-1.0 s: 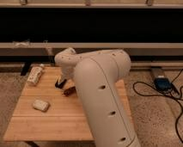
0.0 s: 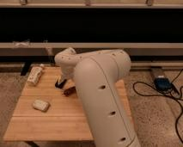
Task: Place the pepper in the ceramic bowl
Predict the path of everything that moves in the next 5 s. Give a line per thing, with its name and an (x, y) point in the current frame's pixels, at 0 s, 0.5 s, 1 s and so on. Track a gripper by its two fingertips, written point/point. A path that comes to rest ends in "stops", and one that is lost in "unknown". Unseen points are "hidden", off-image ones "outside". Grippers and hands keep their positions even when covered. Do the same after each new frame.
dark red pepper: (70, 91) (70, 91) (70, 91) (70, 91) (70, 91) (70, 91) (70, 91) (71, 91) (69, 86) (70, 75) (74, 71)
robot's right gripper: (60, 84)/(77, 83) (60, 84)/(77, 83) (60, 84)/(77, 83) (60, 85)/(77, 84) (61, 90)/(78, 88) (62, 92)/(79, 91) (65, 91)/(78, 91) (70, 91)/(73, 91) (69, 86)/(70, 86) (70, 76)/(71, 76) (74, 71)/(75, 71)

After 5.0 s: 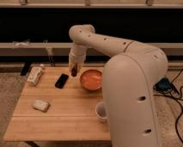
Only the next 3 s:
dark red pepper: (74, 71) (77, 68) (79, 69) (83, 75) (86, 78) (88, 78) (92, 77)
robot's right gripper: (74, 71)/(75, 71) (76, 68)/(77, 68) (78, 69)/(79, 69) (83, 76)/(84, 76) (85, 78)/(86, 78) (85, 77)/(93, 78) (84, 76)/(100, 78)

